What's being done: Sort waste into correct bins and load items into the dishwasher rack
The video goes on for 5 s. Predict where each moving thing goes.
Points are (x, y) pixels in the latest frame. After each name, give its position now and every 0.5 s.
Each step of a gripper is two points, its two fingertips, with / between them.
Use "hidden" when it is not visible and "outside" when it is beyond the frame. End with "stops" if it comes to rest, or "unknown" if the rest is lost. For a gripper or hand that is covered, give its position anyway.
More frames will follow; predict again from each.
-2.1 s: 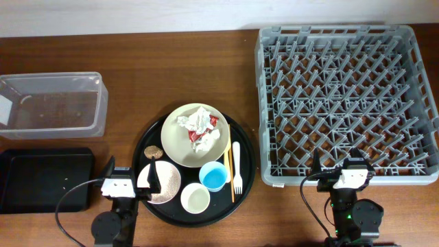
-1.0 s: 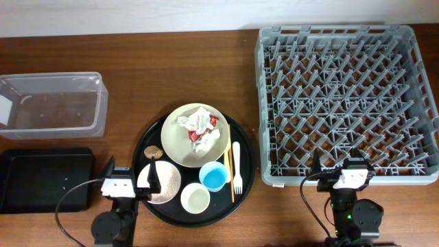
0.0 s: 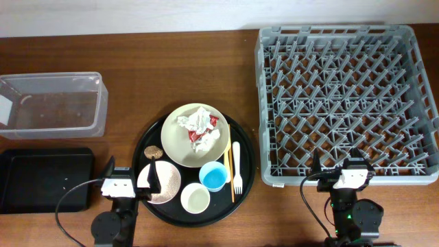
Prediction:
large crumpled white napkin: (196, 121) (196, 121) (196, 121) (196, 121) (196, 121) (196, 121) (196, 119) (157, 104) (74, 94) (34, 109) hidden
robot's left gripper: (114, 157)/(152, 158) (114, 157)/(152, 158) (112, 146)/(154, 152) (161, 85)/(186, 89) (179, 118)/(204, 122) (186, 118)/(198, 119) (187, 118)/(199, 119) (182, 95)/(182, 95) (37, 97)/(37, 97) (0, 104)/(20, 87) (154, 112)/(183, 109)

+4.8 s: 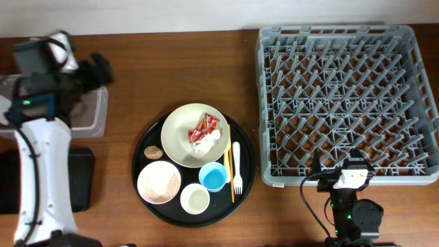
red wrapper: (203, 128) (203, 128) (204, 128) (200, 122) (104, 98) (50, 90) (52, 97) (66, 103) (73, 107) stops
small crumpled white napkin: (206, 141) (206, 141) (206, 141) (207, 142) (207, 143) (207, 143) (207, 143) (207, 143) (207, 143) (206, 142) (129, 112)
robot's left gripper: (70, 74)/(103, 60) (181, 132)/(206, 132) (189, 135)/(202, 135) (194, 134)/(194, 134) (68, 98)/(68, 98) (43, 109)/(43, 109) (46, 108)/(54, 96) (168, 117)/(187, 114) (196, 122)/(218, 123) (200, 145)/(208, 146) (136, 81)/(136, 81)

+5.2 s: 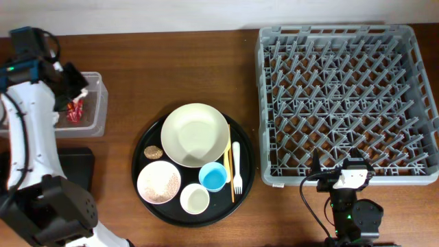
small crumpled white napkin: (78, 93) (89, 114) (94, 122) stops
robot's left gripper: (77, 90)/(77, 90) (41, 95)/(47, 90) (69, 106)/(95, 85) (161, 150)/(168, 148) (179, 168)/(179, 168) (178, 176)/(183, 175) (167, 179)/(184, 175) (171, 177)/(183, 175) (175, 177)/(180, 176) (177, 177)/(178, 177) (176, 173)/(176, 173)

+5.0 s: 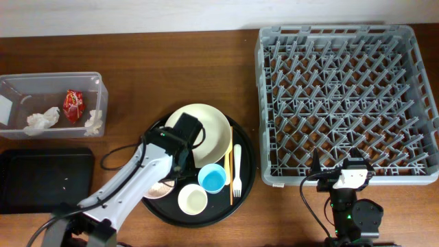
pink bowl: (154, 177) (114, 168) (59, 169) (42, 168) (34, 172) (31, 175) (33, 164) (35, 153) (37, 144) (40, 141) (66, 136)
white rice: (156, 178) (115, 169) (59, 169) (42, 170) (36, 176) (36, 183) (42, 183) (48, 183) (52, 183) stops
robot's left gripper: (176, 173)/(176, 173) (134, 147)/(134, 147) (70, 152)/(70, 152) (46, 147)/(46, 147) (29, 163)/(29, 163) (24, 158)/(24, 158) (32, 144)/(32, 144) (29, 148)/(29, 148) (39, 144)/(39, 144) (38, 143)/(38, 143) (56, 133)/(56, 133)

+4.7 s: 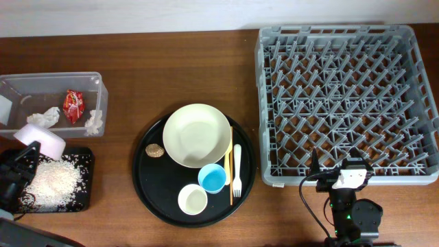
pink bowl: (40, 141) (83, 132) (142, 129) (193, 132) stops
robot's left gripper: (39, 143)/(39, 143) (72, 115)/(72, 115) (170, 125)/(170, 125) (192, 119)/(221, 127) (143, 137)/(164, 137) (138, 150)/(159, 145) (145, 151)/(156, 146) (146, 152)/(157, 147) (148, 153)/(157, 149) (106, 152)/(115, 146) (50, 183)/(55, 174)

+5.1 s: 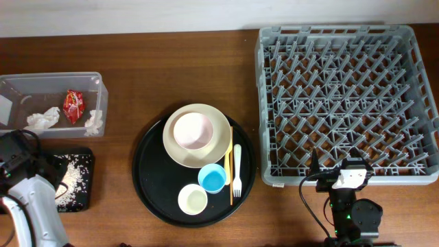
white cup: (193, 199) (193, 199) (193, 199) (193, 199) (193, 199) (193, 199) (192, 199) (191, 201) (204, 172) (177, 119) (168, 110)
robot's left gripper: (50, 183)/(55, 173) (55, 193)/(67, 170) (81, 171)/(94, 140) (128, 151)/(158, 142) (152, 189)/(178, 185) (167, 199)/(193, 197) (179, 197)/(190, 196) (183, 203)/(184, 203) (180, 166)/(180, 166) (160, 114)/(160, 114) (159, 111)/(159, 111)
robot's right gripper: (316, 150)/(353, 149) (316, 150)/(353, 149) (316, 150)/(353, 149) (316, 150)/(353, 149) (316, 150)/(353, 149) (316, 150)/(353, 149) (316, 150)/(353, 149) (316, 150)/(353, 149) (316, 150)/(353, 149) (315, 149)/(350, 150) (306, 154)/(335, 146)

